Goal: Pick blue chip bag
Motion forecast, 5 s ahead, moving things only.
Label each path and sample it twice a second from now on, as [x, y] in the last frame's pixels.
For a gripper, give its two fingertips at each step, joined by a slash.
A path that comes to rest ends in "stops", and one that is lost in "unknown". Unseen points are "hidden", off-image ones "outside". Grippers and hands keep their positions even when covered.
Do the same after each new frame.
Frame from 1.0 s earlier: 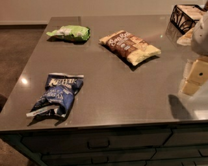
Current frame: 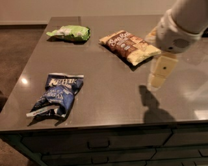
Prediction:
blue chip bag: [58, 95] [58, 95] [58, 95] [58, 95] [58, 95] [58, 95] [57, 96] [56, 96] [55, 94] [62, 74] [72, 48]
robot gripper: [152, 90]/[146, 40] [127, 90]/[117, 41] [105, 94]/[92, 46] [91, 101]/[76, 55] [84, 109]/[68, 64] [78, 113]/[61, 71] [72, 111]/[59, 79] [67, 106]/[59, 86] [65, 101]/[60, 88] [74, 79]/[70, 68] [84, 54]/[81, 45]

